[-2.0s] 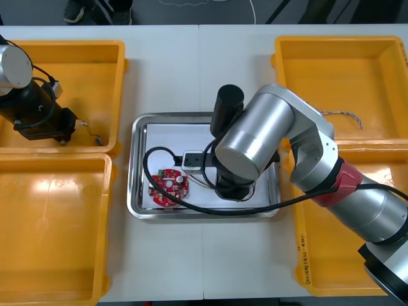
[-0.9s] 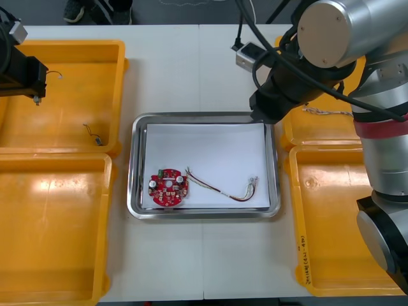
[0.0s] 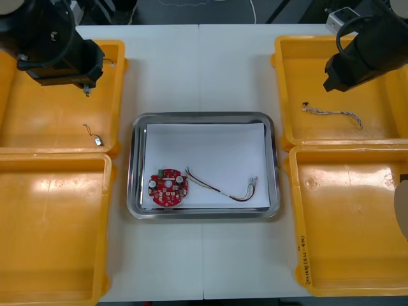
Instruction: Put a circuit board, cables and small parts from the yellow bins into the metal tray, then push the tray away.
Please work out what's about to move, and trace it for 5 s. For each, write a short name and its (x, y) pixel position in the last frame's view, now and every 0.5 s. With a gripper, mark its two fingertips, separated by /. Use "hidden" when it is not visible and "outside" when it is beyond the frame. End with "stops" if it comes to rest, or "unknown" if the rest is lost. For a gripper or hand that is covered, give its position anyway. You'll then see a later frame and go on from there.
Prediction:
small silver motor with wire: (96, 77) (130, 88) (151, 111) (167, 124) (169, 135) (171, 138) stops
robot's left gripper: (95, 86)/(90, 86) (129, 96)/(124, 96) (151, 120)/(146, 120) (166, 134)/(162, 134) (168, 141)/(163, 141) (179, 142)/(160, 142) (179, 143)/(159, 142) (167, 121)/(145, 121) (130, 88)/(108, 92) (97, 82)/(74, 88) (79, 95)/(57, 103)
robot's right gripper: (324, 89)/(343, 81) (341, 96)/(362, 90) (337, 106)/(359, 107) (343, 95)/(363, 103) (346, 88)/(362, 101) (342, 87)/(352, 103) (335, 99)/(345, 115) (330, 100)/(339, 116) (326, 103)/(334, 119) (323, 107)/(326, 113) (323, 109)/(323, 110)

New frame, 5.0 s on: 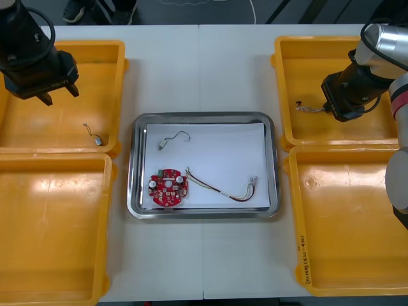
small silver motor with wire: (94, 136) (94, 136) (94, 136) (94, 136) (94, 136) (94, 136) (94, 136) (94, 133) (90, 123) (80, 122) (69, 120)
twisted black and white cable: (327, 112) (332, 116) (333, 106) (327, 100) (313, 98) (297, 99) (270, 111) (245, 123) (233, 131) (229, 140) (225, 149)
robot's left gripper: (79, 95)/(57, 103) (86, 98)/(64, 105) (87, 110)/(66, 116) (94, 121)/(74, 127) (100, 127)/(80, 133) (102, 126)/(83, 132) (97, 134)/(92, 135) (94, 133)/(94, 133) (90, 118)/(90, 118) (75, 107)/(75, 107) (68, 116)/(67, 116)
robot's right gripper: (323, 109)/(323, 110) (331, 115)/(331, 116) (338, 103)/(338, 103) (324, 96)/(325, 96) (318, 100)/(319, 100) (285, 95)/(286, 94) (262, 110)/(262, 110) (241, 121)/(241, 121) (227, 132)/(227, 131) (223, 140)/(223, 140) (219, 150)/(219, 149)

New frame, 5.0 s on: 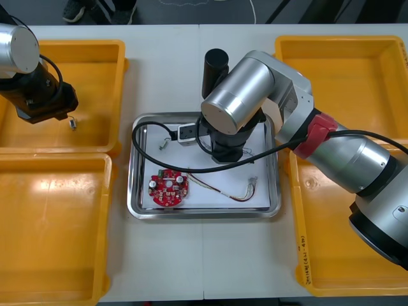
small silver motor with wire: (69, 120) (69, 121) (69, 121) (69, 121) (69, 121) (69, 121) hidden hidden (66, 109) (81, 102) (106, 103)
robot's left gripper: (68, 116)/(67, 116) (77, 113)/(58, 119) (78, 112)/(58, 118) (83, 116)/(64, 123) (88, 122)/(69, 128) (88, 126)/(70, 132) (81, 127)/(77, 129) (80, 125)/(76, 126) (69, 112)/(64, 113) (86, 102)/(81, 103) (112, 106)/(107, 108)
robot's right gripper: (219, 150)/(219, 149) (218, 162)/(217, 144) (220, 159)/(219, 140) (235, 139)/(237, 118) (270, 144)/(278, 126) (299, 154)/(313, 140) (320, 158)/(338, 148) (343, 155)/(364, 151) (340, 163)/(362, 163) (337, 164)/(359, 164) (337, 166)/(358, 166)

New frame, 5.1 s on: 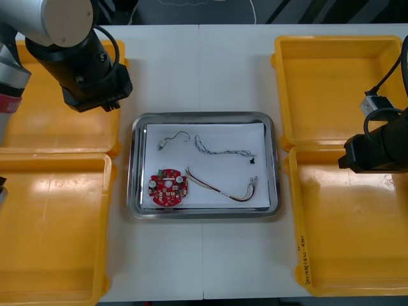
small silver motor with wire: (112, 103) (152, 120) (170, 130) (173, 136) stops
robot's left gripper: (119, 108)/(115, 109) (160, 124)/(155, 125) (180, 137)/(176, 137) (180, 145)/(176, 145) (182, 144)/(178, 144) (187, 144)/(173, 144) (190, 143)/(170, 143) (170, 128)/(149, 128) (131, 109)/(109, 111) (92, 96)/(69, 101) (52, 112)/(29, 114)

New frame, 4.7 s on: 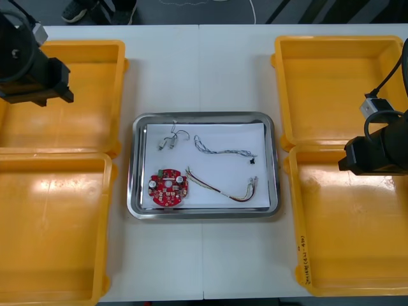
robot's left gripper: (74, 101)/(51, 104) (41, 121)/(17, 125) (23, 153)/outside (15, 170)/outside (13, 173)/outside stops
robot's right gripper: (336, 168)/(358, 168) (337, 168)/(358, 168) (342, 172)/(364, 172) (338, 172)/(359, 169) (320, 176)/(335, 161) (292, 182)/(302, 162) (252, 191)/(257, 168) (236, 197)/(235, 174) (225, 209)/(220, 187) (214, 220)/(209, 198) (209, 227)/(204, 205)

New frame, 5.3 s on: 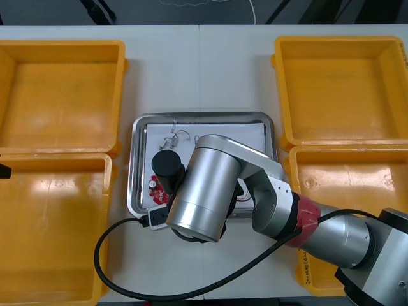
small silver motor with wire: (173, 140) (173, 140) (171, 140) (167, 141) (172, 133) (173, 124) (174, 113) (174, 102) (175, 91) (174, 83) (174, 78)
small silver motor with wire: (173, 137) (173, 137) (171, 138) (166, 139) (171, 131) (172, 121) (174, 110) (175, 99) (175, 88) (175, 79) (175, 74)
twisted black and white cable: (226, 150) (226, 150) (224, 149) (220, 146) (224, 139) (225, 130) hidden hidden hidden hidden hidden
red circuit board: (168, 187) (168, 187) (168, 188) (166, 189) (171, 180) (170, 169) (170, 156) (171, 143) (171, 131) (171, 121) (171, 115)
multicoloured cable bundle: (223, 188) (223, 188) (222, 188) (221, 184) (226, 175) (225, 165) (225, 154) (224, 142) (224, 131) (223, 121) (222, 115)
metal tray with white liner: (204, 166) (204, 166) (203, 166) (200, 163) (205, 155) (206, 145) (206, 134) (205, 122) (205, 111) (205, 101) (205, 96)
robot's right gripper: (203, 227)/(198, 205) (204, 227)/(200, 206) (204, 221)/(202, 212) (204, 219)/(202, 210) (210, 208)/(209, 200) (207, 198)/(206, 191) (208, 184)/(207, 178) (205, 171)/(204, 165) (205, 158)/(205, 152) (204, 145)/(204, 140) (204, 134)/(204, 129)

